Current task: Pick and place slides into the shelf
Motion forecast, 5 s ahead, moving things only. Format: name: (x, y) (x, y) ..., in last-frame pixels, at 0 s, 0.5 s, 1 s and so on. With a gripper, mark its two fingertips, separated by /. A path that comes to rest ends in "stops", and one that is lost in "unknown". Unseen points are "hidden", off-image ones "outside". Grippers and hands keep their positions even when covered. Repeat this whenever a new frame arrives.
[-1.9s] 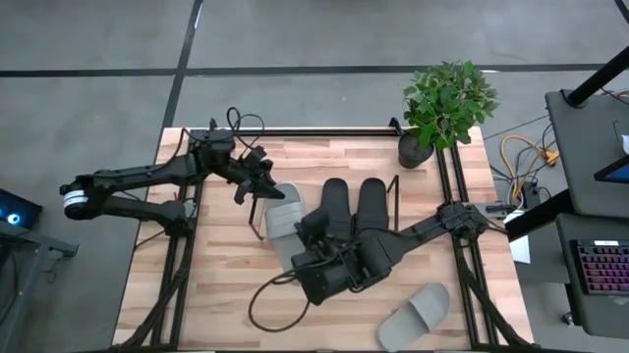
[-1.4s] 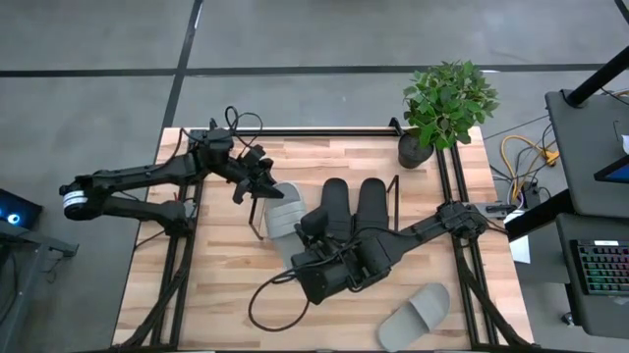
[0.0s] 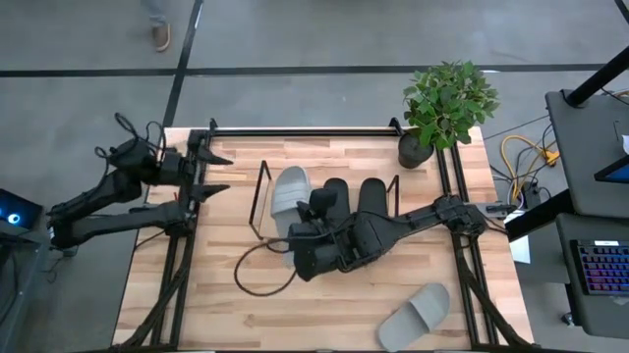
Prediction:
light grey slide sandal: (291, 217) (292, 202) (293, 200) (294, 198) stops
robot's left gripper: (237, 162)/(234, 183) (232, 155)/(235, 175) (229, 140)/(234, 161) (247, 150)/(253, 171) (258, 174)/(264, 190) (267, 179)/(273, 196) (278, 180)/(284, 195) (275, 168)/(281, 181) (282, 177)/(282, 177) stops
robot's right gripper: (298, 202)/(298, 202) (299, 187)/(299, 187) (299, 185)/(299, 185) (305, 181)/(305, 181) (305, 181)/(305, 181) (304, 181)/(304, 181) (299, 186)/(299, 186) (296, 186)/(296, 186) (295, 191)/(295, 191) (305, 196)/(306, 192) (324, 193)/(329, 182)

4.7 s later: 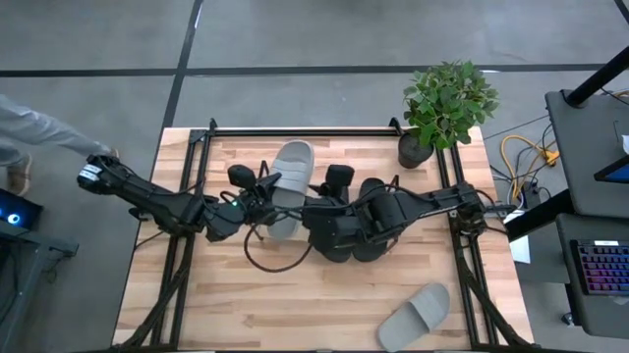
light grey slide sandal: (290, 189) (293, 198) (295, 206) (290, 210) (283, 212) (282, 213) (280, 214) stops
robot's left gripper: (280, 174)/(280, 174) (286, 182)/(286, 182) (293, 194)/(293, 194) (286, 196)/(286, 196) (282, 197)/(282, 197) (281, 198)/(281, 198) (279, 199)/(279, 208) (280, 199)/(278, 216) (276, 217)/(273, 228) (262, 219)/(262, 220) (239, 215)/(239, 216)
robot's right gripper: (306, 196)/(309, 187) (335, 190)/(340, 180) (337, 192)/(341, 184) (337, 191)/(341, 184) (337, 191)/(341, 184) (337, 191)/(341, 185) (337, 191)/(340, 185) (337, 191)/(340, 185) (340, 197)/(343, 192) (339, 207)/(341, 203) (302, 242)/(302, 242)

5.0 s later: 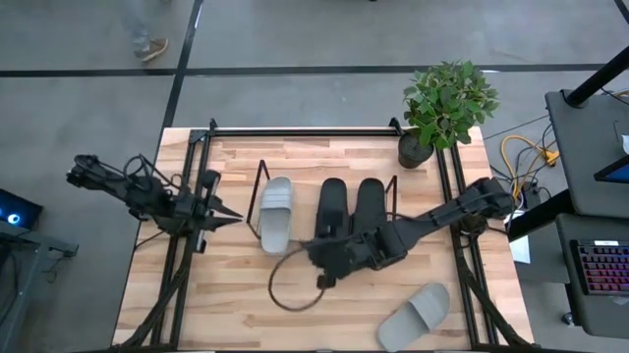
robot's left gripper: (239, 215)/(239, 216) (230, 213)/(230, 215) (224, 210)/(224, 211) (221, 207)/(220, 209) stops
robot's right gripper: (302, 242)/(302, 242) (293, 207)/(293, 207) (294, 211)/(294, 210) (294, 209)/(294, 209) (291, 208)/(291, 208) (294, 212)/(294, 212) (292, 224)/(292, 224) (288, 234)/(288, 234) (285, 239)/(285, 239) (290, 246)/(290, 246) (289, 257)/(289, 257)

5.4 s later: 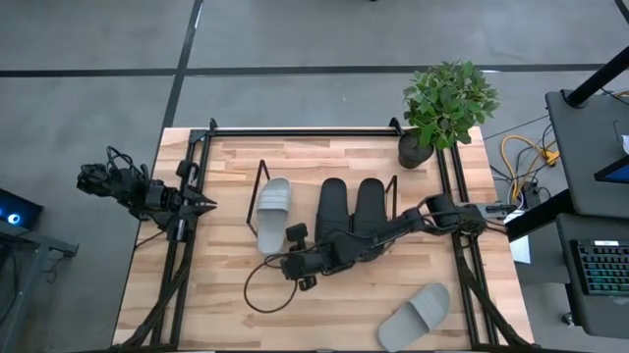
robot's right gripper: (285, 253)/(285, 253) (282, 250)/(282, 249) (282, 249)/(282, 249) (283, 250)/(283, 250) (335, 269)/(335, 269) (323, 331)/(322, 329) (298, 267)/(297, 265) (322, 244)/(322, 242) (390, 251)/(390, 250) (389, 293)/(388, 289) (385, 330)/(386, 320)

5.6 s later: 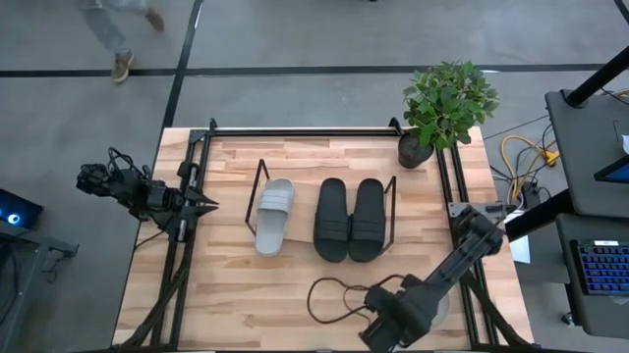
light grey slide sandal: (415, 317) (416, 317) (417, 317) (418, 316) (414, 317) (392, 323) (364, 317) (329, 283) (302, 243) (296, 216) (279, 228)
robot's right gripper: (394, 319)/(399, 311) (405, 326)/(410, 319) (421, 319)/(426, 313) (428, 313)/(432, 307) (429, 311)/(429, 310) (398, 312)/(398, 312) (367, 305)/(367, 305) (329, 269)/(329, 269) (306, 228)/(306, 228) (304, 198)/(304, 198) (293, 196)/(293, 196)

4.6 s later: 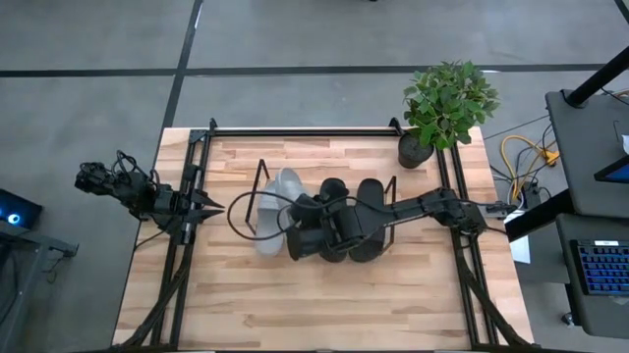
light grey slide sandal: (296, 211) (274, 232) (283, 212) (298, 200) (298, 203) (297, 204) (300, 205) (301, 201) (303, 199) (300, 215) (298, 231)
robot's left gripper: (228, 212)/(228, 213) (228, 212)/(228, 213) (228, 210)/(228, 212) (227, 211)/(226, 212) (227, 211)/(226, 212) (227, 211)/(226, 212) (227, 211)/(227, 212) (228, 212)/(228, 213) (248, 203)/(249, 219) (265, 200)/(266, 215) (271, 196)/(273, 212)
robot's right gripper: (304, 197)/(304, 197) (281, 208)/(281, 208) (271, 207)/(271, 207) (299, 177)/(299, 177) (304, 183)/(304, 183) (304, 185)/(304, 185) (310, 191)/(310, 191) (310, 189)/(310, 188) (313, 178)/(313, 178) (301, 210)/(301, 210) (297, 218)/(297, 218)

